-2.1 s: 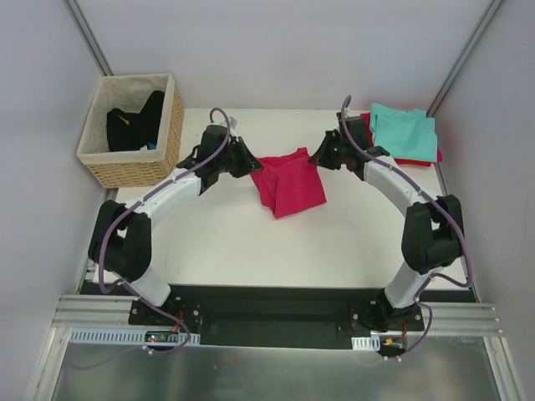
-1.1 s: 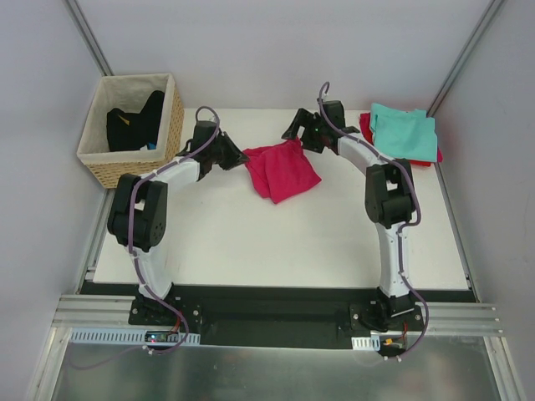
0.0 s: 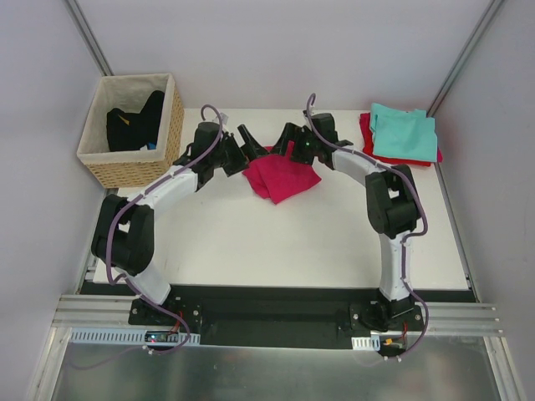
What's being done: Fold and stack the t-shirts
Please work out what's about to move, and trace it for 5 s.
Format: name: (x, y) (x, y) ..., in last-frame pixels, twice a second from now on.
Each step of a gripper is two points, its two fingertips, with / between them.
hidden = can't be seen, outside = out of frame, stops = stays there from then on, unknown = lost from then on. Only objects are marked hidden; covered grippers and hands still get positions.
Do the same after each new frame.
bright pink t-shirt: (282, 170) (284, 175) (292, 196) (289, 231) (289, 244) (289, 245) (290, 251) (291, 258) stops
robot's left gripper: (249, 165)/(268, 152) (248, 171)/(267, 159) (243, 187)/(262, 176) (241, 216)/(261, 208) (258, 226)/(280, 221) (273, 241)/(296, 238) (267, 263)/(290, 259) (282, 267)/(305, 264) (263, 231)/(287, 227) (259, 243)/(284, 239) (248, 247)/(272, 241)
robot's right gripper: (271, 152)/(290, 158) (280, 171)/(300, 176) (280, 204)/(302, 207) (263, 246)/(287, 243) (282, 238)/(310, 234) (309, 231)/(339, 230) (319, 226)/(349, 227) (316, 230)/(345, 230) (307, 241)/(335, 239) (309, 240)/(317, 239) (305, 239)/(314, 239)

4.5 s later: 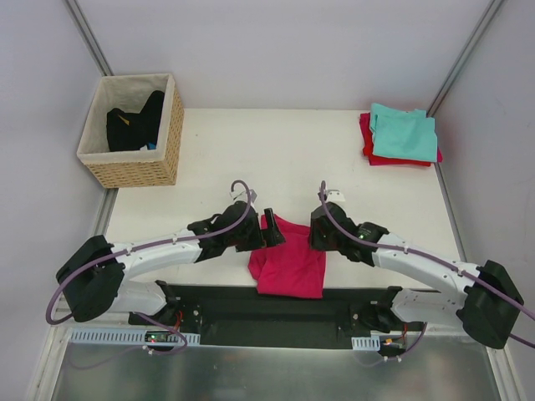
robot's left gripper: (259, 243)/(284, 240) (247, 246)/(271, 241) (245, 247)/(269, 241) (254, 240)/(265, 238) (261, 238)/(261, 238) (264, 236)/(264, 236) (275, 228)/(275, 228) (282, 228)/(282, 228) (269, 227)/(293, 223) (273, 227)/(295, 224) (270, 235)/(292, 232)
robot's right gripper: (309, 239)/(317, 239) (305, 239)/(313, 239) (305, 238)/(312, 238) (309, 236)/(312, 236) (311, 237)/(311, 237) (314, 235)/(314, 235) (328, 238)/(328, 238) (333, 242)/(333, 242) (324, 236)/(350, 238) (304, 244)/(328, 244) (292, 252)/(315, 252)

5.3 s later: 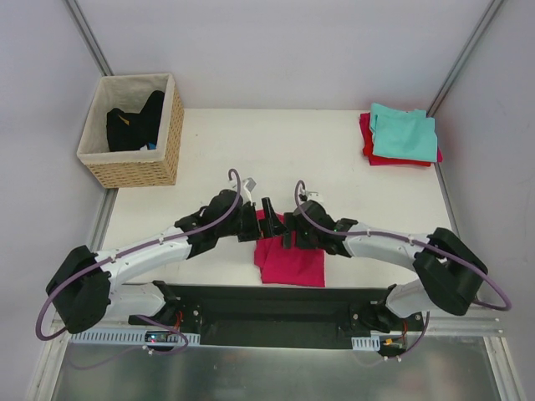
bright pink t-shirt: (290, 250) (281, 223) stops
folded teal t-shirt: (404, 134) (404, 134) (404, 134) (404, 134) (403, 134) (401, 135) (386, 147) (364, 169) (359, 179) stops
folded red t-shirt: (398, 140) (398, 140) (398, 140) (398, 140) (398, 140) (397, 140) (382, 152) (360, 174) (355, 185) stops
folded dark pink t-shirt: (400, 139) (400, 139) (400, 139) (400, 139) (400, 139) (399, 139) (385, 151) (363, 173) (358, 183) stops
robot's left gripper: (265, 233)/(287, 230) (259, 227)/(281, 223) (260, 226)/(281, 222) (262, 228)/(284, 224) (264, 230)/(286, 228) (264, 231)/(286, 228) (261, 233)/(283, 230) (255, 239)/(275, 236) (247, 240)/(265, 235) (242, 263)/(262, 253) (259, 253)/(276, 242)
robot's right gripper: (283, 242)/(305, 242) (271, 211)/(293, 213) (353, 115)/(381, 125) (377, 137)/(399, 150) (376, 118)/(399, 131) (365, 134)/(385, 147) (350, 146)/(370, 159) (325, 179)/(347, 190) (319, 167)/(345, 174) (318, 184)/(344, 190) (318, 185)/(344, 190)

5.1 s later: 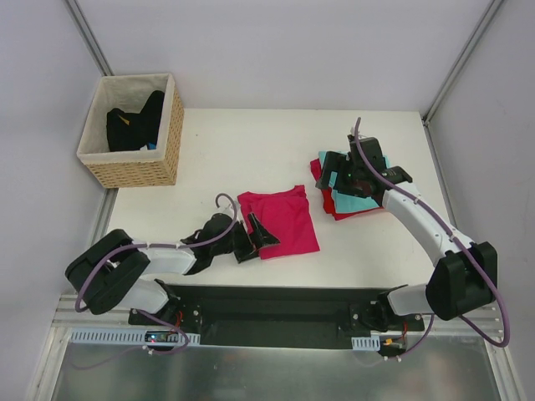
bright pink t-shirt: (281, 223) (280, 224) (276, 227) (271, 229) (269, 229) (268, 229) (281, 213) (301, 187) (335, 156) (362, 149) (368, 156)
robot's left gripper: (261, 252)/(278, 241) (270, 251)/(270, 251) (259, 253)/(260, 253) (254, 255)/(255, 255) (254, 254)/(254, 254) (254, 254)/(254, 254) (257, 243)/(257, 243) (278, 207)/(278, 207) (317, 168)/(317, 168) (345, 153)/(346, 153) (354, 177)/(354, 177)
robot's right gripper: (318, 184)/(344, 190) (315, 186)/(341, 191) (288, 197)/(310, 201) (285, 208)/(307, 212) (281, 202)/(294, 205) (286, 207)/(286, 207) (288, 203)/(288, 203) (304, 164)/(304, 164) (351, 134)/(351, 134) (376, 123)/(377, 123) (382, 133)/(382, 133)

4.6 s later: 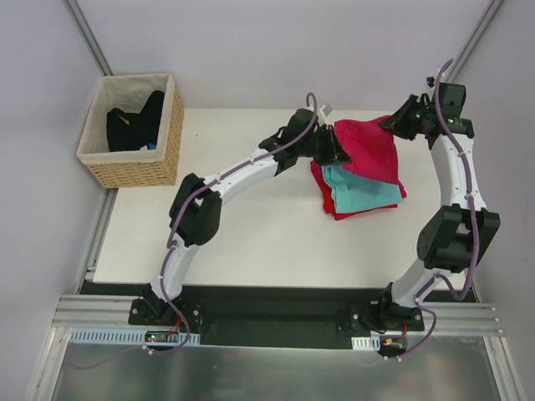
bright pink t-shirt: (369, 150) (367, 158) (365, 167) (364, 173) (364, 175) stops
robot's left gripper: (351, 161)/(351, 160) (350, 184)/(350, 184) (345, 194)/(346, 194) (350, 191)/(351, 191) (348, 197)/(364, 193) (343, 199)/(365, 194) (336, 177)/(358, 174) (356, 179)/(372, 178) (361, 192)/(373, 188) (354, 208)/(365, 203) (354, 214)/(366, 209)
robot's right gripper: (382, 126)/(382, 126) (380, 138)/(380, 138) (381, 150)/(381, 150) (375, 148)/(375, 148) (368, 144)/(383, 158) (372, 129)/(394, 144) (350, 132)/(371, 145) (345, 135)/(361, 149) (345, 149)/(360, 163) stops

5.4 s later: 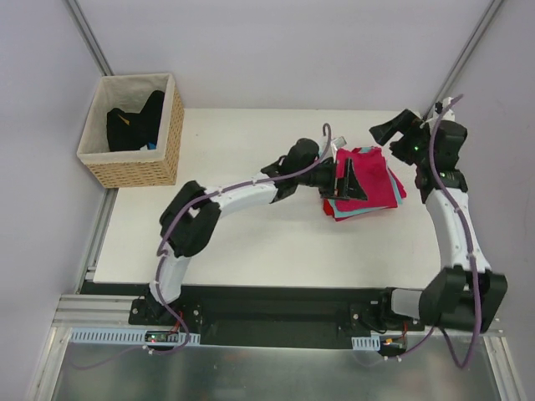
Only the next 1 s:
robot's left gripper: (350, 199)/(367, 198) (296, 192)/(322, 195) (235, 198)/(266, 199)
robot's right gripper: (371, 130)/(390, 143) (361, 162)/(385, 168) (336, 193)/(360, 196)

